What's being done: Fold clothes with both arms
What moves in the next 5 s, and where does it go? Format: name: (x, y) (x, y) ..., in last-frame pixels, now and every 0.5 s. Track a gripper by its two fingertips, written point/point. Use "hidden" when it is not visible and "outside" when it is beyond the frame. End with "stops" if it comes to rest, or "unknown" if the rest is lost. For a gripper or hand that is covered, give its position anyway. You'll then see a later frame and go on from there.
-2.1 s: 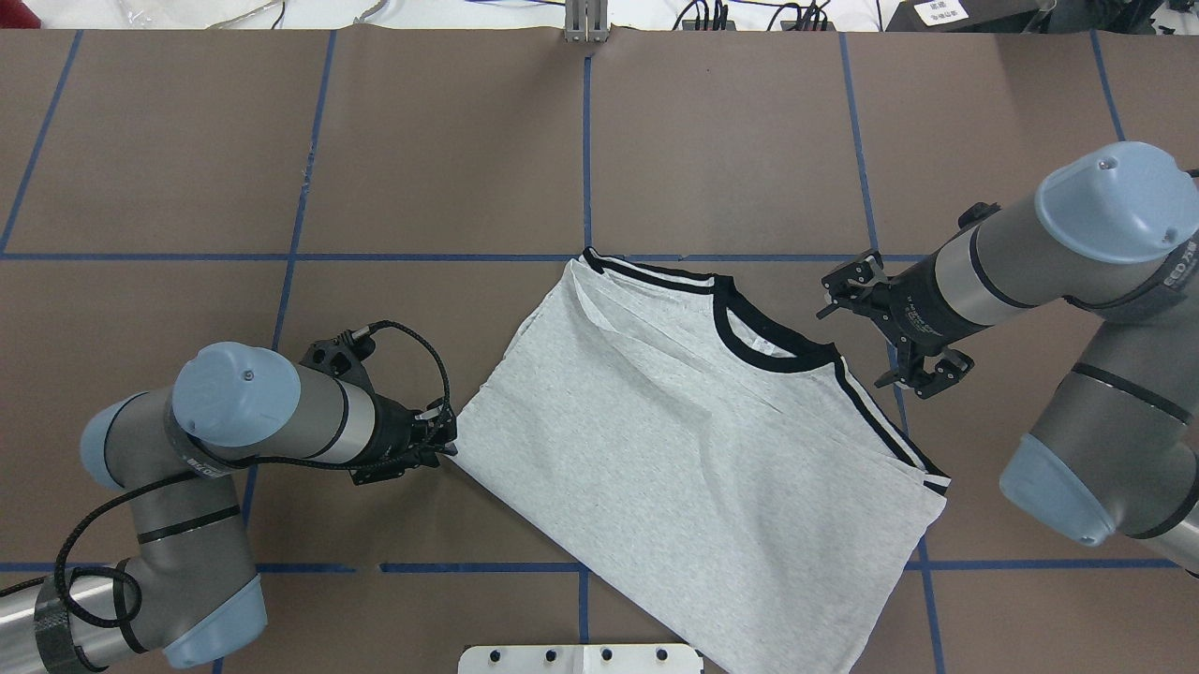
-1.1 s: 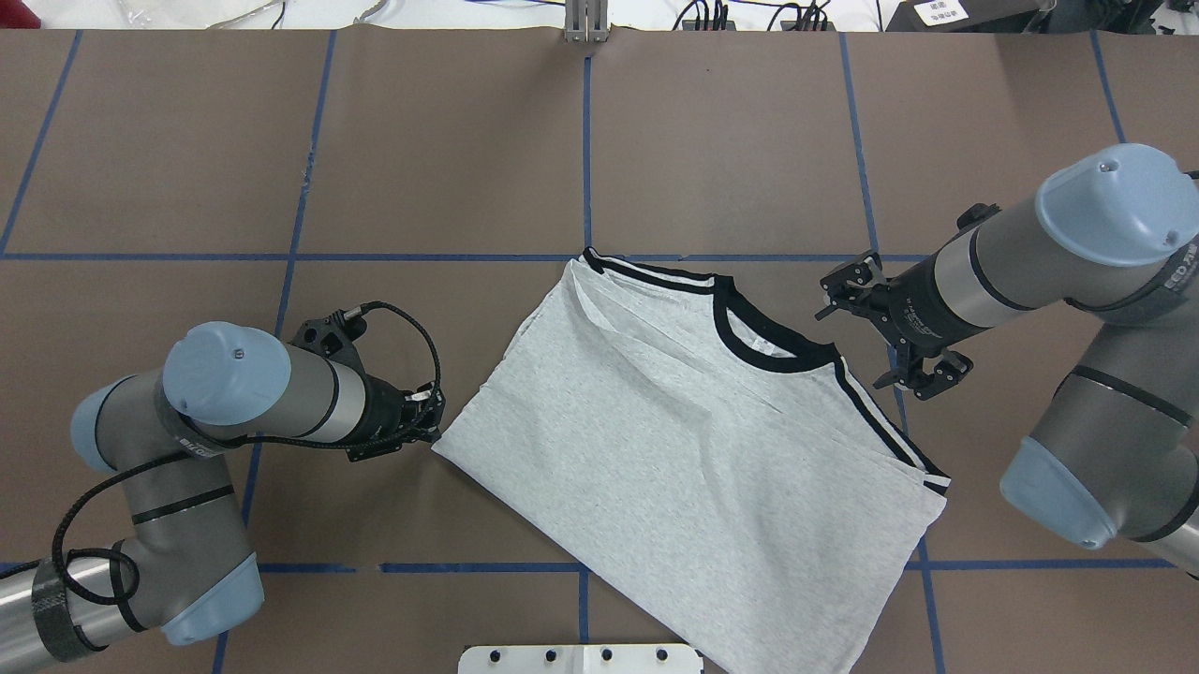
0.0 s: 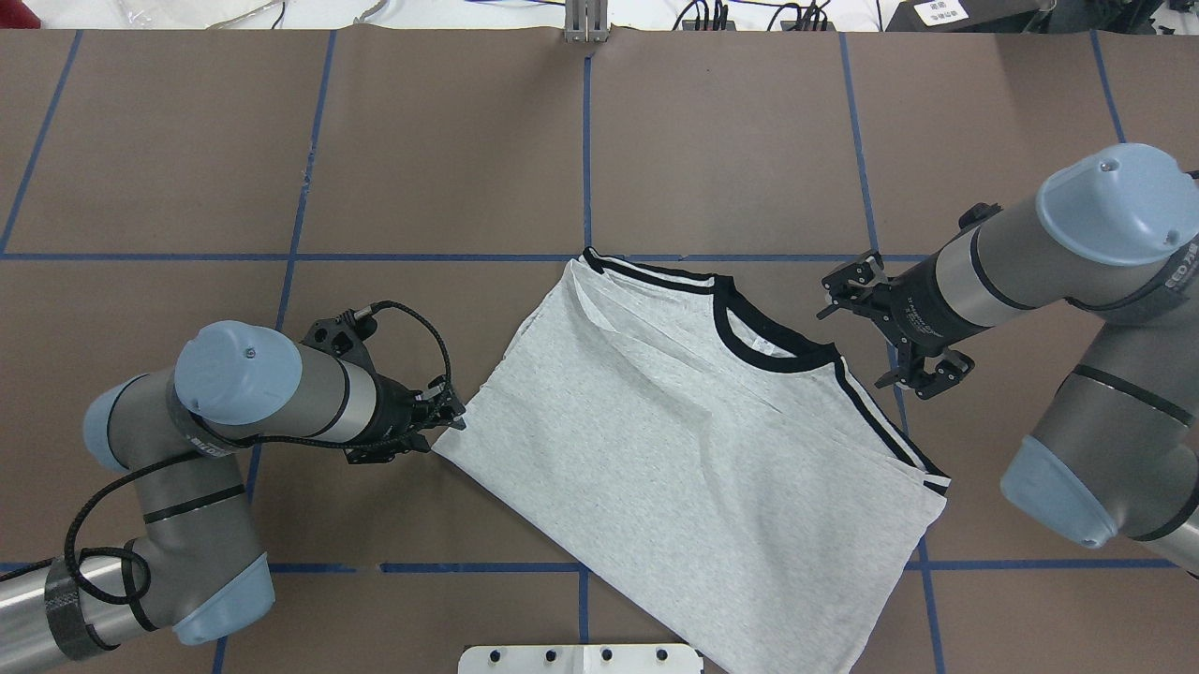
grey T-shirt with black trim: (701, 461) (701, 461) (701, 461) (688, 444) (671, 421) (653, 395) (635, 366) (620, 343) stops
robot's left gripper: (430, 444)/(461, 424) (431, 449)/(460, 431) (432, 454)/(459, 437) (446, 448)/(448, 447) (434, 391)/(436, 391) (459, 217)/(460, 216) (486, 149)/(488, 148) (484, 155)/(511, 140) (472, 181)/(503, 163) (471, 186)/(501, 168) (467, 189)/(497, 172)
robot's right gripper: (824, 317)/(877, 379) (824, 317)/(877, 379) (824, 317)/(878, 379) (825, 318)/(878, 379) (824, 316)/(877, 378) (815, 304)/(868, 366) (802, 287)/(854, 350) (757, 316)/(810, 375) (703, 415)/(751, 475) (710, 471)/(754, 534) (716, 478)/(760, 540)

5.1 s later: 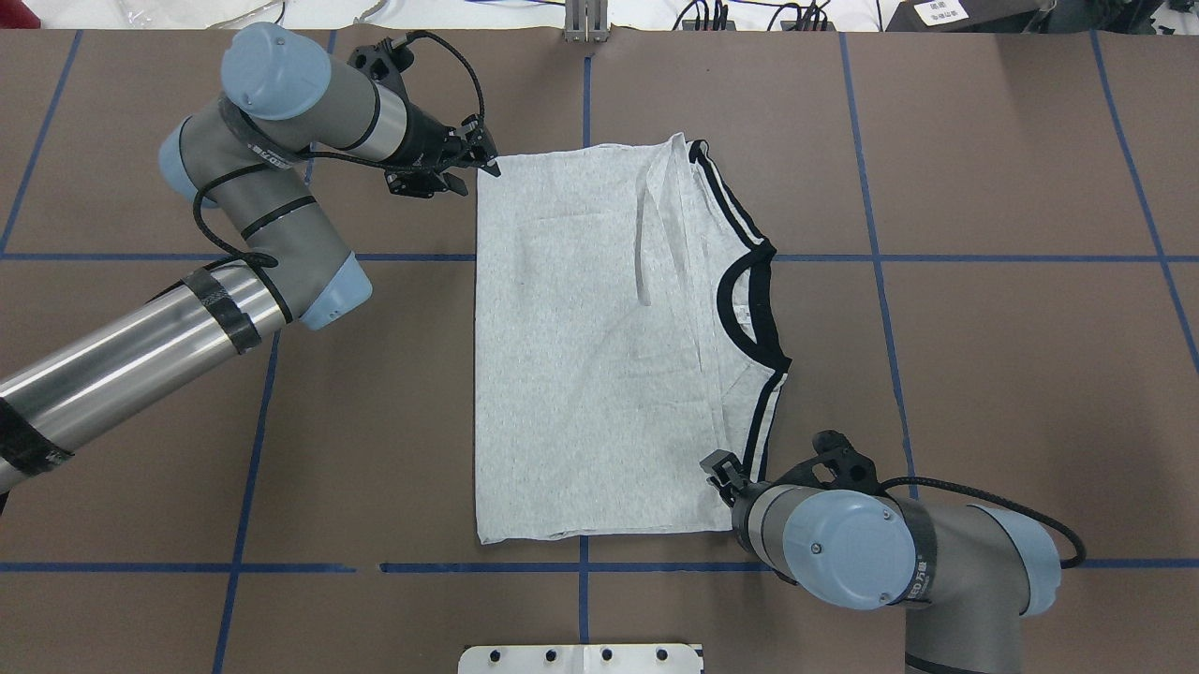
grey T-shirt with black trim: (620, 343) (620, 343) (620, 343) (620, 343) (620, 352) (620, 352) (621, 354) (622, 356) (622, 362) (623, 375) (623, 398)
robot's left gripper: (466, 190)/(495, 172) (455, 195)/(484, 178) (447, 200)/(476, 183) (448, 261)/(478, 241) (462, 423)/(495, 402) (450, 531)/(483, 510) (464, 552)/(492, 535) (467, 544)/(491, 529) (473, 537)/(481, 532) (482, 538)/(482, 538) (478, 557)/(478, 557)
robot's right gripper: (716, 479)/(759, 540) (721, 488)/(750, 528) (730, 500)/(733, 504) (728, 502)/(730, 505) (726, 513)/(728, 517) (728, 515)/(731, 519) (728, 516)/(730, 520) (729, 515)/(731, 519) (730, 516)/(733, 520) (729, 521)/(731, 525) (740, 548)/(743, 552)

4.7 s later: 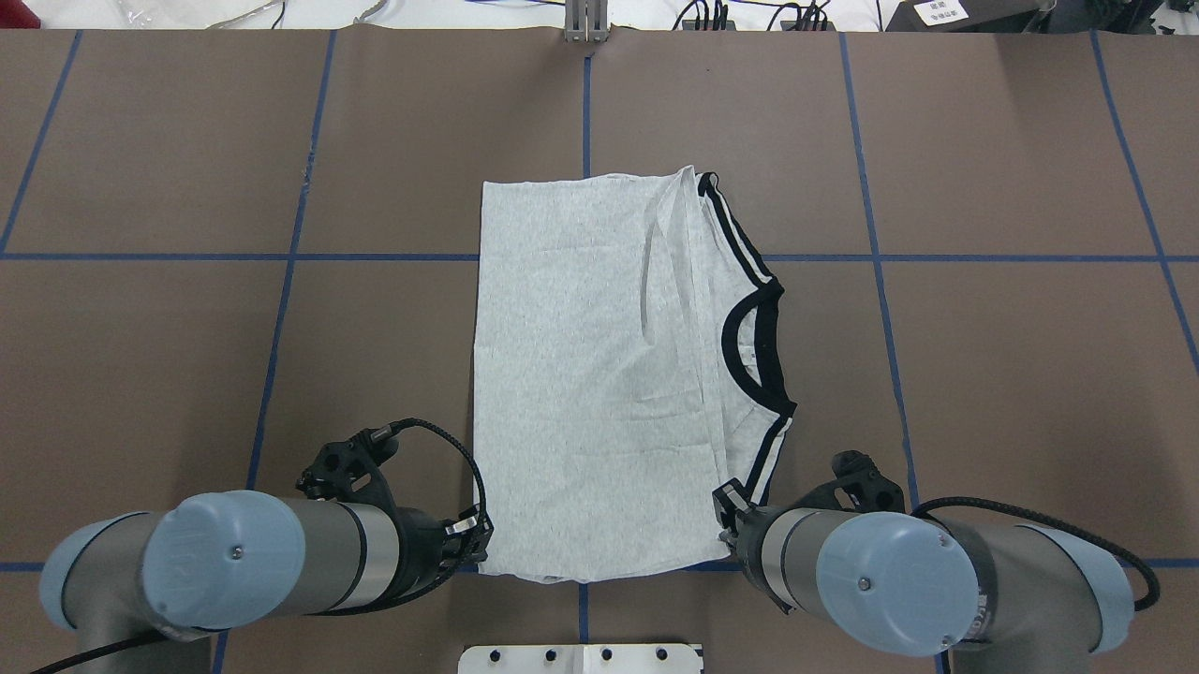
grey T-shirt with black trim: (624, 380) (622, 408) (622, 333) (619, 317) (618, 307) (618, 298) stops
robot's left gripper: (481, 548)/(482, 547) (473, 517)/(473, 517) (471, 354)/(472, 354) (478, 275)/(478, 274) (472, 219)/(473, 218) (410, 173)/(448, 159) (363, 152)/(403, 144) (221, 150)/(262, 158) (15, 116)/(63, 137) outside outside
robot's right gripper: (729, 534)/(732, 538) (748, 509)/(750, 514) (740, 332)/(742, 337) (712, 246)/(715, 250) (699, 201)/(702, 205) (707, 130)/(740, 158) (816, 97)/(876, 126) (1017, 101)/(1085, 116) (1197, 98)/outside outside outside

